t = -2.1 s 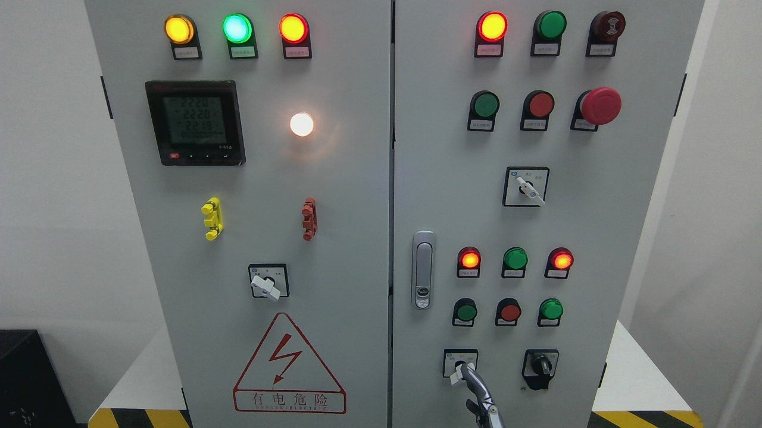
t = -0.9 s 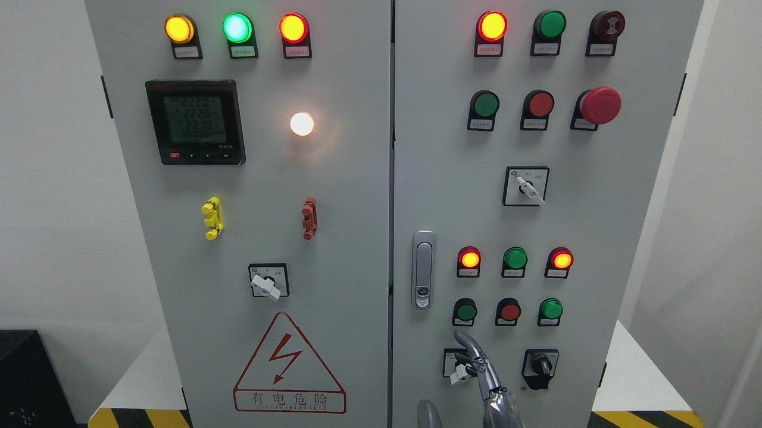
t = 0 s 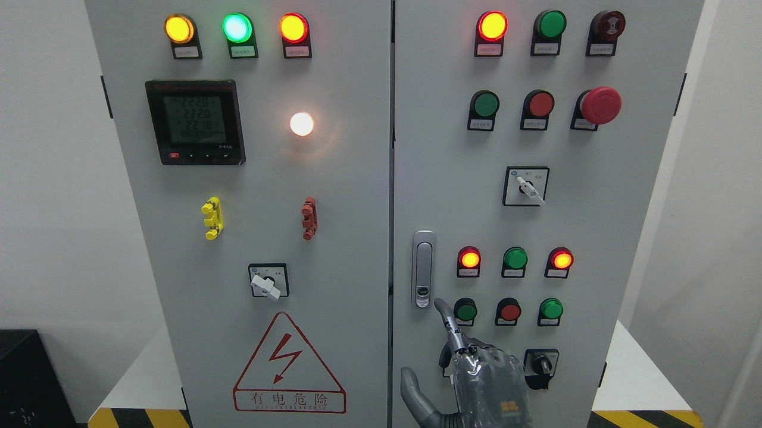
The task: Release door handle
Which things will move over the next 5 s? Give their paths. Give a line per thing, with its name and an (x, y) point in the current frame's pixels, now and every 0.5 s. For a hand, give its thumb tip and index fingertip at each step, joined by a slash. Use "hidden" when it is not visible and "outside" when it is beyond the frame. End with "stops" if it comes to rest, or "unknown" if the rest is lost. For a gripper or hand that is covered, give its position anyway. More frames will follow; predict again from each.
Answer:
grey five-fingered robot hand: (406, 370)/(436, 300) (400, 359)/(424, 290) (400, 357)/(422, 290) (400, 354)/(420, 290) (400, 355)/(420, 290) (400, 357)/(421, 291) (400, 359)/(421, 292) (400, 362)/(422, 293) (399, 367)/(422, 297) stops

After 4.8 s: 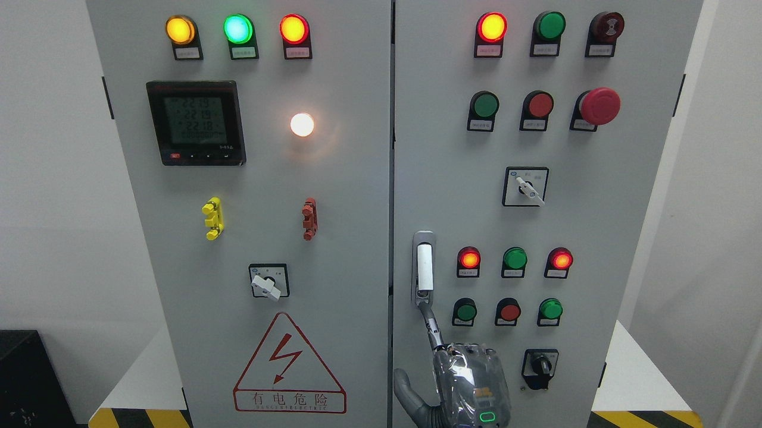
grey five-fingered robot hand: (399, 371)/(420, 302) (399, 365)/(420, 303) (402, 356)/(423, 312) (402, 342)/(432, 326) (401, 325)/(441, 331) (401, 308)/(444, 318) (400, 297)/(443, 308) (407, 291)/(449, 302) (413, 288)/(454, 302) (418, 286)/(458, 302) (420, 283)/(462, 302)

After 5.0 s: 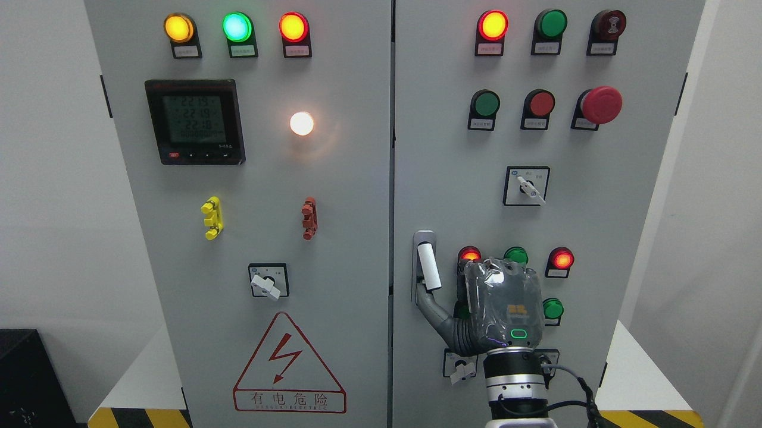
silver door handle lever: (430, 266) (433, 265) (435, 264) (437, 263) (438, 261) (439, 258) stops
grey five-fingered robot hand: (420, 283)/(462, 302) (426, 281)/(465, 299) (431, 281)/(468, 297) (435, 280)/(472, 296) (439, 276)/(476, 294) (444, 273)/(479, 291) (448, 269)/(483, 288) (451, 266)/(485, 286) (453, 264)/(488, 284) (453, 273)/(486, 294) (460, 298)/(492, 310)

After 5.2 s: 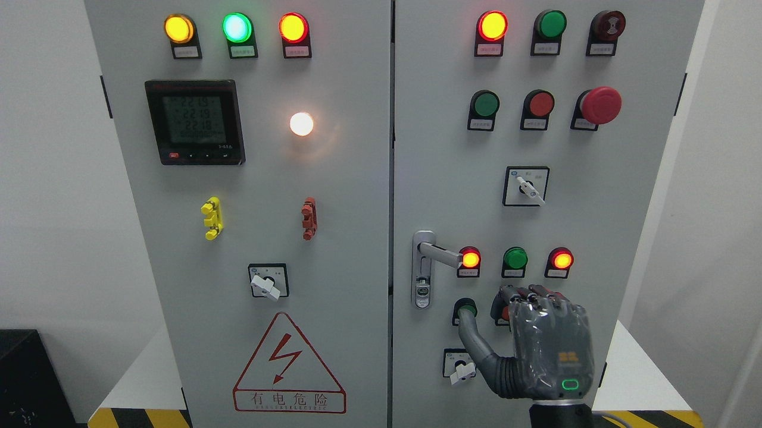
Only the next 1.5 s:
grey five-fingered robot hand: (464, 309)/(495, 316) (498, 335)/(523, 294) (513, 334)/(548, 276) (529, 332)/(572, 259)

